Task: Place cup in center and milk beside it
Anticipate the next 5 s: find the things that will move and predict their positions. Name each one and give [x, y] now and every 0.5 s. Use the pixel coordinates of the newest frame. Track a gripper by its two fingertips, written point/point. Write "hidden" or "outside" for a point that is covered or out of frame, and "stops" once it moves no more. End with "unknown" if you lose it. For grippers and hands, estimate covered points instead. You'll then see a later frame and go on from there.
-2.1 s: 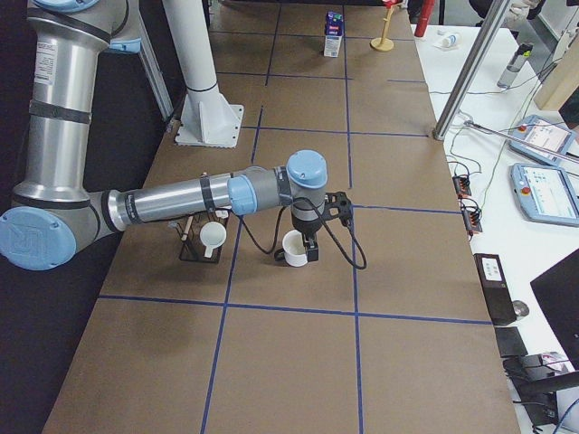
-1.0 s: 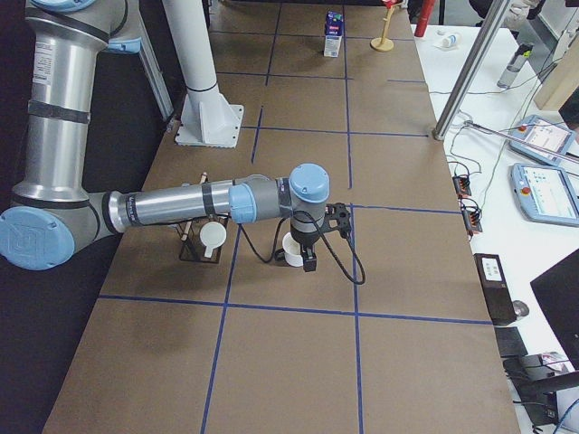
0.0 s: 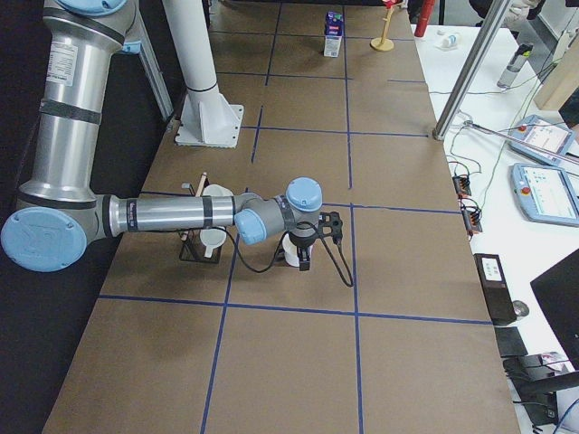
white cup with black handle: [295, 249] [296, 249] [297, 247] [305, 193] [314, 144] [320, 123] stops
robot's left gripper: outside outside outside outside outside outside outside outside outside [341, 7]/[340, 14] [340, 15]/[339, 23]
robot's right gripper: [301, 242]/[304, 266] [297, 246]/[299, 269] [297, 248]/[299, 259] [306, 207]/[306, 209] [315, 142]/[315, 143] [324, 121]/[323, 122] [320, 122]/[320, 123] [327, 108]/[326, 121] [328, 117]/[327, 138] [322, 130]/[322, 151] [322, 132]/[321, 153]

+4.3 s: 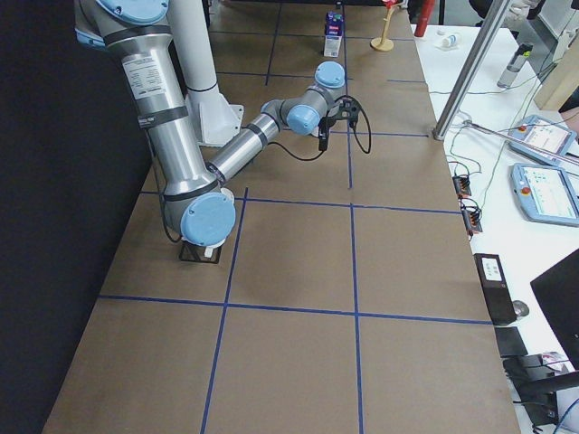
blue and white milk carton: [333, 34] [333, 35] [334, 35] [334, 35] hidden hidden hidden hidden hidden hidden [325, 99]
robot's left gripper: [340, 3]/[339, 9] [340, 12]/[340, 20] [338, 19]/[337, 27] [338, 20]/[338, 23] [331, 45]/[332, 48] [326, 76]/[327, 81] [323, 84]/[324, 89] [325, 75]/[328, 86] [329, 36]/[330, 43] [329, 9]/[326, 17] outside
robot's right gripper: [323, 128]/[322, 149] [322, 131]/[321, 152] [322, 132]/[321, 153] [320, 132]/[319, 153] [317, 136]/[316, 157] [316, 137]/[315, 158] [316, 138]/[315, 159] [316, 137]/[315, 158] [327, 144]/[326, 166] [332, 179]/[335, 206] [327, 215]/[335, 245]

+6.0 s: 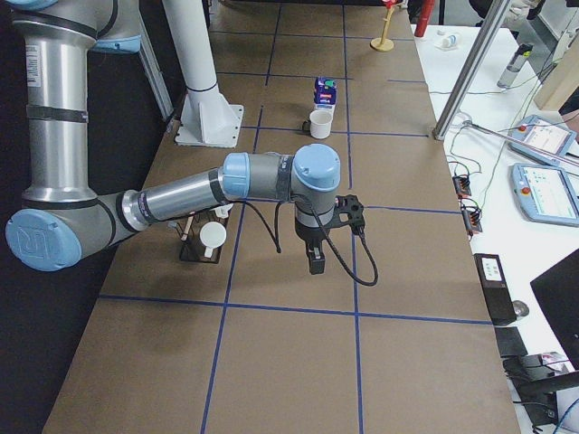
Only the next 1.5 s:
robot's right gripper: [308, 238]/[315, 269] [314, 233]/[322, 264] [319, 233]/[327, 264] [314, 245]/[320, 277]

